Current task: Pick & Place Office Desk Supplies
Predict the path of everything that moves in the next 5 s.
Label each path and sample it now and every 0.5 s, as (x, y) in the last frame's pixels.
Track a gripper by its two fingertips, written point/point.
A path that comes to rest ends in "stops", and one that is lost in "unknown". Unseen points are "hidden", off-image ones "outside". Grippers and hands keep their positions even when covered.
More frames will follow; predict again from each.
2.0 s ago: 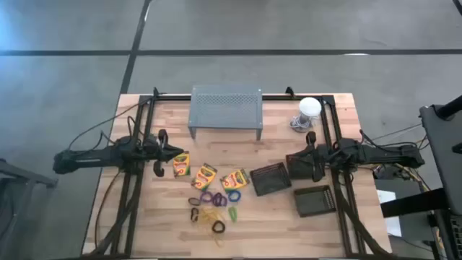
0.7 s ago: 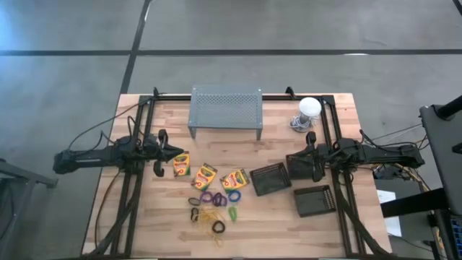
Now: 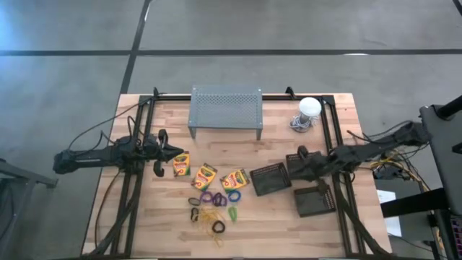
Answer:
black plastic basket: (270, 179) (270, 179) (270, 179) (262, 182) (256, 154) (251, 118) (249, 104) stops
robot's right gripper: (288, 177)/(288, 176) (260, 181)/(262, 176) (249, 188)/(254, 182) (251, 191)/(251, 191) (237, 148)/(237, 147) (243, 115)/(243, 115) (245, 119)/(245, 118) (246, 119)/(246, 119) (246, 121)/(248, 115) (248, 122)/(249, 119) (249, 120)/(249, 120)

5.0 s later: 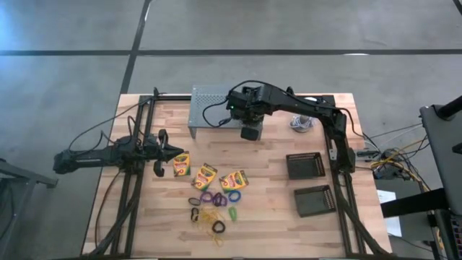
black plastic basket: (305, 165) (305, 165) (305, 165) (305, 165) (305, 165) (292, 162) (259, 153) (225, 145) (214, 123) (227, 99) (226, 101)
robot's right gripper: (249, 120)/(249, 120) (249, 121)/(249, 119) (250, 120)/(250, 114) (259, 155)/(262, 148) (279, 167)/(284, 163) (285, 169)/(292, 166) (282, 174)/(282, 174) (232, 179)/(231, 178) (223, 125)/(223, 125) (228, 116)/(228, 116) (228, 118)/(229, 116)

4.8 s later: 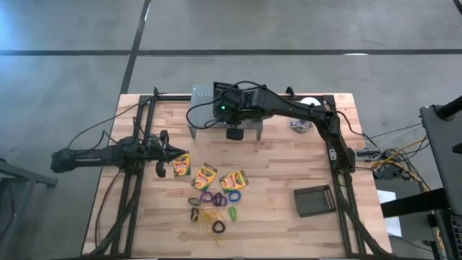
black plastic basket: (315, 201) (315, 201) (315, 201) (315, 201) (315, 201) (315, 201) (315, 201) (315, 201) (315, 201) (297, 197) (275, 191)
robot's right gripper: (228, 117)/(228, 117) (227, 119)/(227, 114) (260, 105)/(262, 102) (279, 100)/(280, 99) (268, 106)/(269, 105) (264, 112)/(265, 112) (280, 129)/(281, 128) (294, 194)/(300, 190) (294, 205)/(301, 201) (288, 202)/(289, 201) (253, 210)/(253, 209)

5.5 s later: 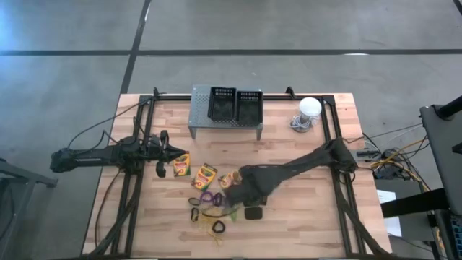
black plastic basket: (253, 186) (254, 186) (255, 185) (256, 185) (256, 185) (256, 185) (256, 185) (256, 185) (255, 184) (249, 176) (219, 138)
robot's left gripper: (185, 152)/(185, 153) (185, 152)/(185, 153) (185, 150)/(185, 151) (186, 151)/(185, 152) (225, 178)/(225, 180) (239, 193)/(238, 199) (250, 198)/(248, 206) (251, 200)/(250, 204) (251, 197)/(251, 202) (240, 198)/(240, 198) (188, 144)/(188, 144)
robot's right gripper: (248, 198)/(247, 191) (255, 184)/(255, 173) (267, 190)/(267, 179) (266, 189)/(266, 178) (264, 176)/(267, 165) (264, 179)/(268, 168) (266, 184)/(269, 173) stops

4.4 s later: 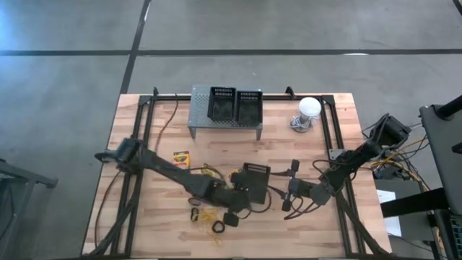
black plastic basket: (255, 183) (225, 146) (194, 108) (193, 102) stops
robot's left gripper: (247, 199)/(247, 200) (192, 158)/(192, 158) (185, 117)/(185, 118) (189, 118)/(189, 119) (195, 114)/(195, 119) (199, 122)/(200, 128) (214, 186)/(213, 193) (221, 194)/(222, 200) (216, 193)/(218, 198) (218, 191)/(219, 195) (220, 190)/(220, 190)
robot's right gripper: (266, 185)/(269, 174) (266, 185)/(269, 174) (266, 185)/(269, 174) (266, 185)/(269, 174) (266, 185)/(269, 174) (266, 186)/(269, 175) (264, 188)/(266, 178) (247, 196)/(248, 186) stops

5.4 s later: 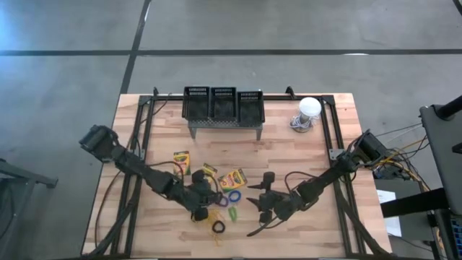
black hair tie: (217, 198) (218, 198) (219, 199) hidden hidden hidden hidden (198, 103) stops
robot's left gripper: (217, 194)/(217, 199) (220, 195)/(222, 204) (223, 199)/(223, 200) (212, 155)/(212, 156) (193, 100)/(194, 100) (198, 98)/(202, 101) (205, 113)/(208, 119) (219, 179)/(220, 185) (219, 185)/(220, 190) (221, 183)/(222, 189) (223, 183)/(224, 188)
robot's right gripper: (246, 197)/(248, 187) (246, 197)/(248, 187) (246, 197)/(248, 187) (247, 197)/(248, 187) (247, 197)/(248, 187) (247, 197)/(248, 187) (247, 197)/(248, 187) (245, 197)/(246, 187) (243, 185)/(245, 177) (242, 183)/(246, 177) (239, 184)/(242, 178)

